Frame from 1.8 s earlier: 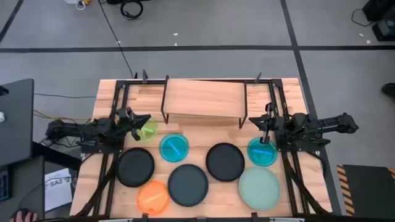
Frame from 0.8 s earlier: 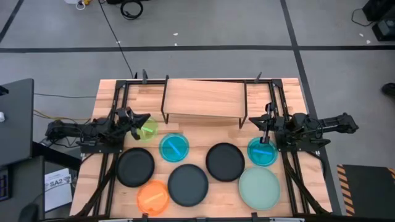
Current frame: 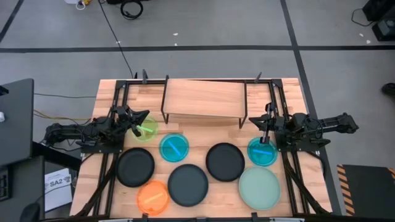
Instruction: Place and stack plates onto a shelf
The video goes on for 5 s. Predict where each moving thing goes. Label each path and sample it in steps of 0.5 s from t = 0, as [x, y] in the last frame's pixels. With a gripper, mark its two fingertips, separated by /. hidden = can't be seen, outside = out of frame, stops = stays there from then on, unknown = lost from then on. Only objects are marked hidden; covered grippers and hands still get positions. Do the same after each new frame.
robot's right gripper: [249, 119]/[249, 118] [249, 119]/[249, 118] [250, 118]/[250, 117] [269, 107]/[269, 106] [276, 92]/[276, 85] [267, 100]/[270, 94] [261, 124]/[263, 116] [258, 129]/[260, 121] [259, 138]/[261, 130] [255, 140]/[257, 133] [256, 139]/[258, 133]

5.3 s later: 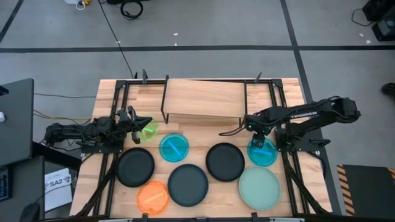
translucent teal plate: [262, 152] [262, 148] [262, 150] [259, 148] [258, 149] [258, 150] [259, 152] [262, 147] [265, 143] [259, 142] [251, 138]
robot's right gripper: [256, 139]/[259, 133] [258, 141]/[261, 134] [259, 141]/[261, 137] [260, 140]/[260, 139] [260, 139]/[260, 139] [261, 139]/[261, 139] [262, 140]/[262, 140] [264, 133]/[264, 133] [268, 128]/[268, 128] [260, 128]/[260, 128] [253, 123]/[253, 123]

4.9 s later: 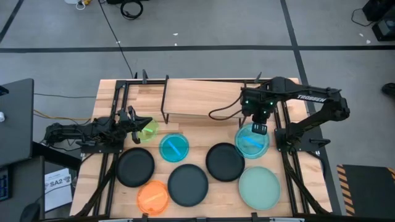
translucent teal plate: [252, 141] [243, 126] [233, 111] [225, 98] [226, 96] [224, 97] stops
robot's left gripper: [152, 118]/[152, 119] [152, 118]/[152, 119] [152, 118]/[152, 119] [152, 118]/[152, 119] [152, 118]/[152, 119] [152, 118]/[152, 119] [152, 118]/[152, 119] [152, 118]/[152, 119] [151, 116]/[152, 119] [152, 118]/[152, 122] [158, 132]/[158, 136]
robot's right gripper: [255, 125]/[255, 125] [239, 112]/[239, 112] [232, 95]/[232, 95] [236, 87]/[236, 87] [236, 86]/[236, 86] [235, 86]/[236, 85] stops

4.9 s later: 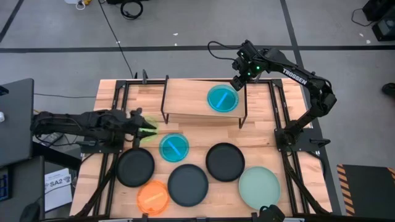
black plate: [135, 167] [135, 167] [135, 167] [136, 168] [137, 169] [139, 170] [143, 171] [146, 172] [147, 172] [148, 166] [149, 156]
translucent orange plate: [153, 197] [153, 197] [153, 197] [153, 198] [154, 198] [153, 201] [153, 205] [152, 209] stops
robot's left gripper: [157, 129]/[157, 134] [156, 142]/[155, 147] [154, 151]/[153, 155] [153, 152]/[152, 156] [152, 152]/[151, 157] [151, 154]/[150, 158] [151, 156]/[150, 157] [152, 154]/[151, 155] [152, 153]/[152, 154] [153, 147]/[153, 149] [149, 135]/[149, 136]

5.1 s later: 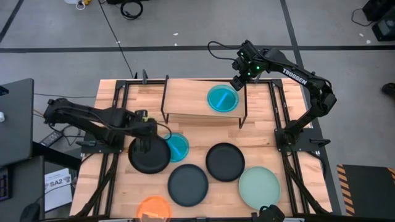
black plate: [149, 154] [167, 136] [185, 98] [186, 95] [187, 92] [187, 91] [186, 94] stops
robot's left gripper: [150, 133]/[150, 134] [160, 115]/[161, 115] [171, 82]/[171, 82] [173, 78]/[174, 79] [173, 78]/[174, 79] [173, 78]/[174, 79] [172, 77]/[174, 79] [173, 74]/[177, 78] [181, 85]/[184, 90] [173, 131]/[174, 136] [157, 164]/[159, 169]

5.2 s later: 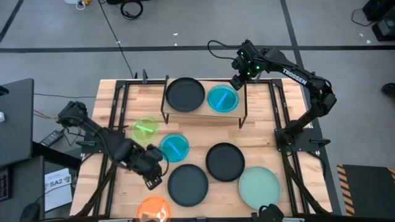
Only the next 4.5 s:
translucent orange plate: [154, 212] [154, 212] [154, 212] [154, 212] [154, 212] [154, 212] [155, 212] [156, 212] [157, 212] [168, 202]
robot's left gripper: [152, 171]/[154, 176] [151, 189]/[154, 193] [146, 194]/[149, 198] [145, 197]/[148, 201] [146, 199]/[149, 202] [147, 200]/[148, 201] [147, 201]/[147, 201] [147, 203]/[147, 203] [145, 203]/[146, 203] [157, 189]/[158, 189]

